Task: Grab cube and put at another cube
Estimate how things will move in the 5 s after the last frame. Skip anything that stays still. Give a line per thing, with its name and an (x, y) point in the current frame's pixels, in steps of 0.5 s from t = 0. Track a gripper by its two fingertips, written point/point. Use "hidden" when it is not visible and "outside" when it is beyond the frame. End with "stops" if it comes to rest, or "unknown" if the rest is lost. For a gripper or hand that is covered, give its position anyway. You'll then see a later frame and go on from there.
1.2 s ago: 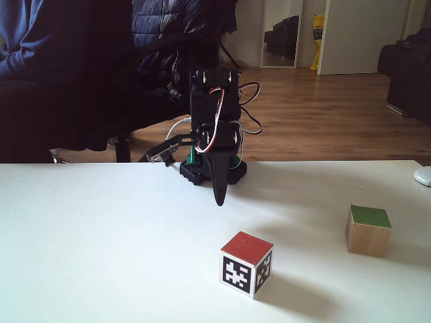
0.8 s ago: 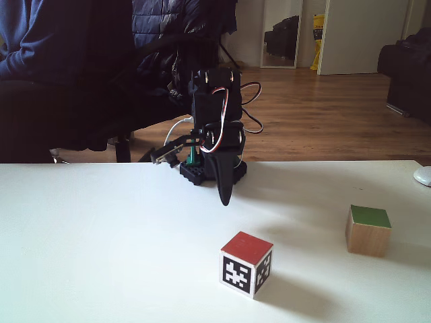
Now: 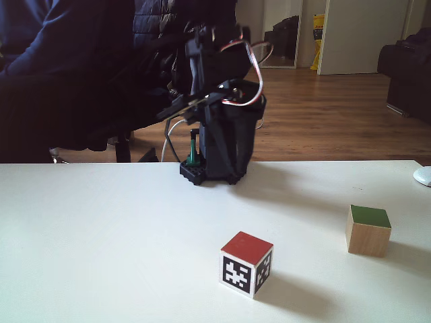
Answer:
wooden cube with green top: (368, 231) (368, 231) (368, 231) (368, 231) (368, 231) (368, 231) (368, 231) (368, 231) (370, 231) (361, 187) (296, 174)
gripper: (238, 177)/(238, 177) (278, 159)/(291, 158) (312, 164)/(363, 163) (333, 211)/(384, 219) (348, 200)/(400, 208) (345, 209)/(397, 218) (345, 223)/(395, 234) (346, 232)/(390, 243) (350, 232)/(382, 241) (357, 190)/(394, 196) (259, 167)/(284, 176)

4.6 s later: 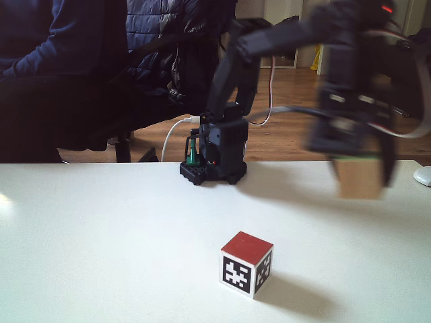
wooden cube with green top: (359, 176) (280, 174) (239, 185) (248, 209) (244, 221) (247, 225) (252, 227) stops
gripper: (345, 182)/(383, 188) (242, 170)/(264, 180) (231, 190)/(249, 205) (241, 210)/(260, 229) (235, 223)/(252, 244) (240, 225)/(258, 247) (243, 225)/(261, 249) (245, 222)/(273, 258) (269, 166)/(306, 182) (229, 86)/(242, 52) (211, 161)/(211, 157)

